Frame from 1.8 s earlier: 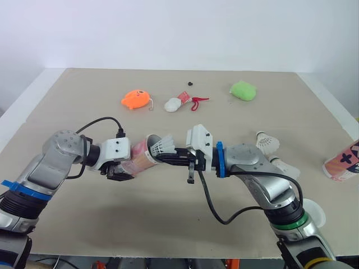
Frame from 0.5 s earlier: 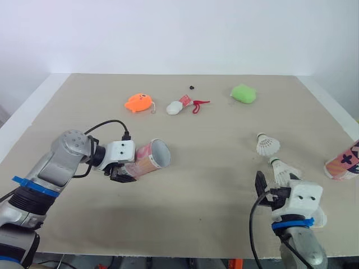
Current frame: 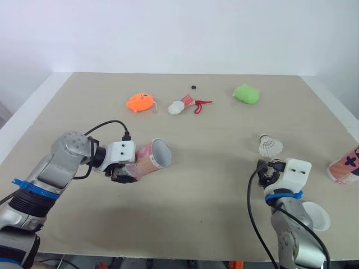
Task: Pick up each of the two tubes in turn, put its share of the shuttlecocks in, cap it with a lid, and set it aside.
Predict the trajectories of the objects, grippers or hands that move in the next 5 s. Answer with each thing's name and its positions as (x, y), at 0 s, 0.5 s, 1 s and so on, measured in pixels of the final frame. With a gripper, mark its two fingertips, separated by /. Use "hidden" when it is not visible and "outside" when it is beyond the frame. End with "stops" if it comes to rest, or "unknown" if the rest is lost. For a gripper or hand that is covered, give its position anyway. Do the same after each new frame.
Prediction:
white shuttlecock: (285, 170) (291, 164) (195, 135) (172, 151) hidden hidden hidden hidden hidden hidden hidden
white shuttlecock: (270, 146) (270, 146) (270, 146) (270, 146) (270, 146) (270, 146) (270, 145) (237, 145) (182, 147) (158, 154) hidden
right gripper: (261, 160)/(280, 161) (280, 164)/(285, 163) (191, 144)/(196, 141) (169, 161)/(173, 156) (194, 146)/(217, 132) (245, 146)/(271, 143) (256, 140)/(268, 139) (228, 145)/(233, 143) (174, 156)/(177, 152) (164, 134)/(166, 121) (146, 155)/(146, 152)

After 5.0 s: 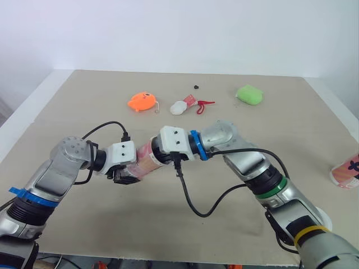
pink shuttlecock tube: (147, 159) (146, 159) (159, 149) (180, 141) (193, 149) (199, 153) (197, 153) (197, 150) stops
white shuttlecock: hidden hidden (167, 143) (185, 133) (196, 141) (201, 145) (200, 144) (199, 142) (200, 140) (200, 140) hidden
white round plastic lid: (315, 218) (315, 218) hidden (320, 222) (320, 221) (319, 220) (312, 215) (249, 148) (209, 127) (206, 131) (206, 133)
left gripper: (141, 180)/(136, 160) (140, 180)/(136, 160) (156, 173)/(149, 154) (183, 165)/(172, 148) (200, 170)/(185, 155) (207, 171)/(191, 158) (205, 171)/(189, 157) (204, 168)/(187, 155) (206, 169)/(190, 154) stops
right gripper: (146, 155)/(146, 152) (142, 157)/(142, 154) (178, 151)/(178, 142) (236, 168)/(237, 150) (288, 200)/(291, 178) (312, 215)/(316, 194) (306, 207)/(309, 200) (248, 138)/(250, 135) (205, 115)/(206, 110) (199, 120)/(198, 116) (198, 124)/(197, 120)

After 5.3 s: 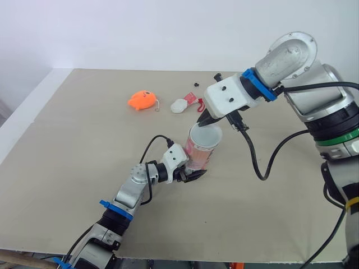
white round plastic lid: (206, 134) (204, 136) (203, 136) (203, 136) (203, 136) (203, 136) (203, 136) (204, 138) (202, 140) stops
left gripper: (207, 170)/(191, 154) (206, 170)/(190, 154) (206, 170)/(190, 154) (206, 170)/(190, 155) (206, 170)/(190, 155) (206, 171)/(190, 155) (206, 171)/(190, 155) (207, 172)/(191, 156) (205, 174)/(190, 157) (203, 177)/(189, 159) (194, 178)/(182, 159)
right gripper: (199, 126)/(197, 122) (194, 131)/(192, 128) (192, 134)/(186, 121) (190, 137)/(180, 114) (192, 133)/(182, 113) (197, 128)/(196, 124) (203, 135)/(201, 132) (204, 141)/(202, 137) (199, 144)/(197, 141) (194, 148)/(192, 144) (194, 160)/(196, 151)

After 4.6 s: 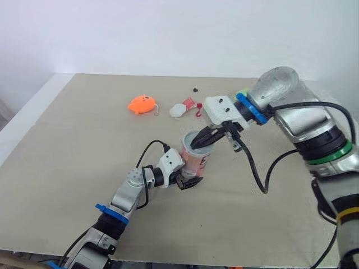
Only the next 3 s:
pink shuttlecock tube: (196, 156) (197, 155) (198, 155) (210, 147) (231, 136) (263, 131) (313, 138)
white round plastic lid: (199, 142) (200, 141) (201, 140) (216, 132) (240, 120) (276, 115) (331, 122)
left gripper: (203, 178)/(188, 159) (192, 178)/(181, 158) (181, 179)/(173, 158) (177, 171)/(169, 149) (178, 156)/(168, 135) (183, 150)/(171, 129) (193, 156)/(181, 135)
right gripper: (192, 149)/(191, 145) (194, 162)/(198, 152) (196, 176)/(205, 160) (202, 172)/(216, 157) (211, 155)/(230, 148) (235, 146)/(258, 144) (282, 147)/(306, 147)

